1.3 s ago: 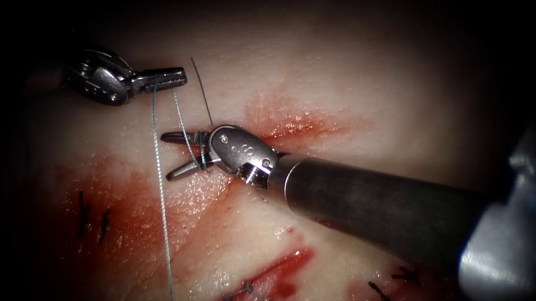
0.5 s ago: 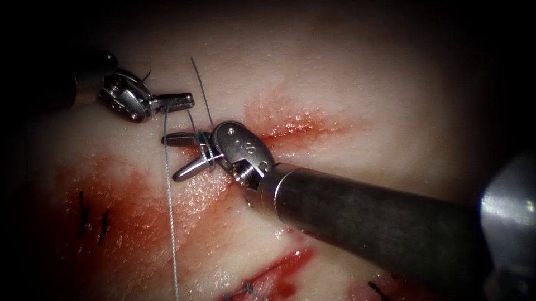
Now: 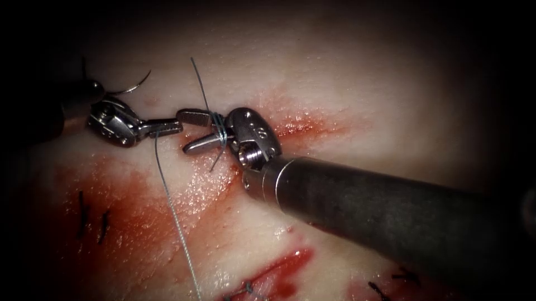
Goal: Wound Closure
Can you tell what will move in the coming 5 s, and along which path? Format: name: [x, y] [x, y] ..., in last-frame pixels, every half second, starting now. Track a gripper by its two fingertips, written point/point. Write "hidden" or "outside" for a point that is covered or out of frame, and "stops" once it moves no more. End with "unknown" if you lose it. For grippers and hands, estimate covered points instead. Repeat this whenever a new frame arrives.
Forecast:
blue-green suture thread: [186, 169] [194, 169] [202, 169] [209, 169] [212, 168] [213, 167] [210, 162] [205, 161] [197, 173] [185, 172] [169, 152]
left gripper: [179, 122]/[181, 130] [190, 123]/[191, 129] [200, 123]/[202, 129] [210, 124]/[212, 129] [214, 121]/[216, 127] [219, 119]/[219, 125] [218, 115]/[218, 122] [213, 115]/[214, 122] [193, 116]/[195, 123] [177, 94]/[179, 101] [165, 38]/[166, 45]
right gripper: [178, 115]/[184, 150] [183, 104]/[185, 137] [189, 93]/[185, 125] [195, 82]/[186, 113] [204, 82]/[194, 113] [209, 79]/[199, 110] [199, 70]/[187, 94] [187, 72]/[184, 78] [190, 93]/[187, 99] [196, 115]/[193, 121] [204, 140]/[202, 146]

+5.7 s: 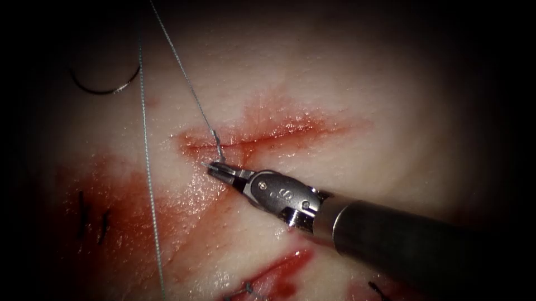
blue-green suture thread: [164, 134] [167, 134] [173, 134] [194, 135] [215, 136] [230, 139] [212, 155] [180, 175] [200, 181] [220, 186] [228, 190]
curved suture needle: [106, 82] [104, 80] [102, 78] [100, 76] stops
left gripper: outside outside outside outside outside outside [174, 41]/[175, 51] [166, 132]/[165, 144] [173, 144]/[172, 154] [181, 156]/[179, 164] [186, 149]/[183, 156]
right gripper: [211, 165]/[208, 171] [205, 168]/[202, 176] [200, 173]/[197, 182] [201, 179]/[194, 199] [201, 185]/[191, 215] [200, 192]/[187, 230] [196, 187]/[185, 229] [205, 147]/[198, 187] [191, 136]/[189, 167] [178, 125]/[180, 148] [186, 149]/[189, 161]

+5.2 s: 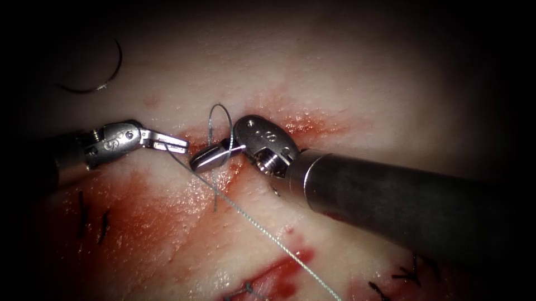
blue-green suture thread: [230, 191] [233, 194] [233, 197] [222, 205] [209, 215] [206, 216] [208, 212] [210, 208] [212, 204] [209, 202] [202, 201]
left gripper: [188, 144]/[185, 151] [190, 148]/[188, 156] [192, 155]/[191, 162] [197, 192]/[195, 200] [208, 244]/[206, 252] outside outside outside outside outside outside
right gripper: [191, 162]/[194, 169] [197, 179]/[216, 194] [201, 192]/[231, 213] [197, 194]/[213, 206] [199, 185]/[205, 190] [204, 157]/[209, 162] [207, 128]/[212, 133] [207, 107]/[211, 112] [206, 87]/[210, 92] [197, 92]/[201, 105] [182, 113]/[187, 140]

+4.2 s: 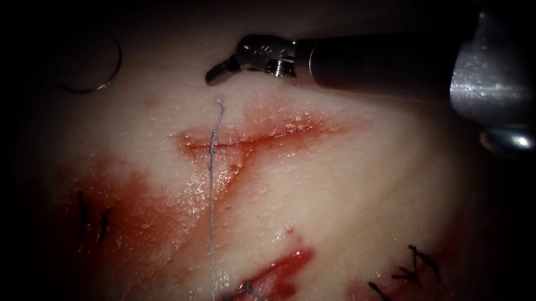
blue-green suture thread: [213, 202] [206, 202] [200, 201] [195, 200] [197, 195] [199, 190] [209, 191] [224, 196] [242, 194] [251, 191] [258, 194]
left gripper: outside outside outside [211, 201]/[210, 212] [195, 158]/[194, 169] [178, 115]/[178, 125] [181, 128]/[180, 137] [216, 164]/[215, 172] [253, 183]/[252, 192] [260, 178]/[259, 187] [265, 171]/[264, 180]
right gripper: [206, 79]/[209, 84] [191, 100]/[195, 119] [176, 122]/[181, 153] [163, 142]/[169, 181] [160, 156]/[163, 179] [156, 169]/[157, 177] [180, 133]/[183, 158] [195, 107]/[200, 146] [210, 110]/[207, 136] [228, 117]/[219, 138] [242, 118]/[227, 139]

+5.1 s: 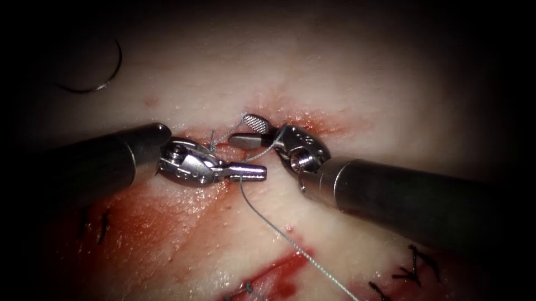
blue-green suture thread: [260, 194] [259, 193] [259, 191] [254, 191] [249, 190] [243, 185] [240, 160] [239, 134] [227, 132] [215, 136] [208, 139]
left gripper: [266, 170]/[265, 178] [268, 170]/[267, 179] [270, 171]/[269, 180] [256, 170]/[255, 179] [242, 169]/[241, 177] [206, 123]/[207, 132] [184, 63]/[185, 72] [182, 28]/[184, 36] outside outside outside
right gripper: [245, 119]/[229, 140] [241, 114]/[225, 133] [238, 109]/[221, 126] [231, 109]/[222, 120] [224, 110]/[223, 115] [217, 126]/[214, 132] [214, 136]/[212, 142] [206, 153]/[203, 161] [199, 167]/[196, 173] [199, 173]/[198, 178] [204, 176]/[204, 180]

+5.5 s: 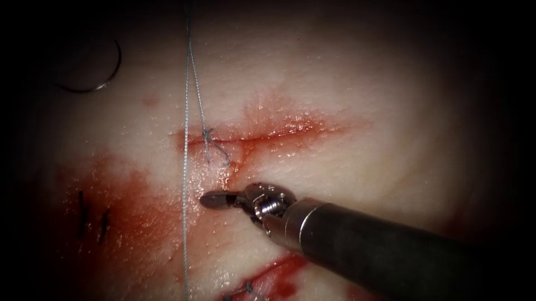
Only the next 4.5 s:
blue-green suture thread: [193, 141] [213, 137] [241, 134] [233, 141] [220, 145] [211, 148] [201, 148] [197, 149] stops
left gripper: outside outside outside outside [141, 0]/[150, 0] [145, 0]/[154, 0] [150, 0]/[159, 0] [155, 0]/[163, 1] [159, 0]/[166, 3] [164, 0]/[171, 5]
right gripper: [202, 197]/[201, 201] [207, 187]/[206, 193] [215, 170]/[214, 178] [234, 150]/[232, 171] [217, 130]/[211, 163] [207, 120]/[201, 153] [190, 118]/[186, 154] [178, 117]/[174, 153] [167, 115]/[162, 152] [159, 115]/[156, 134]

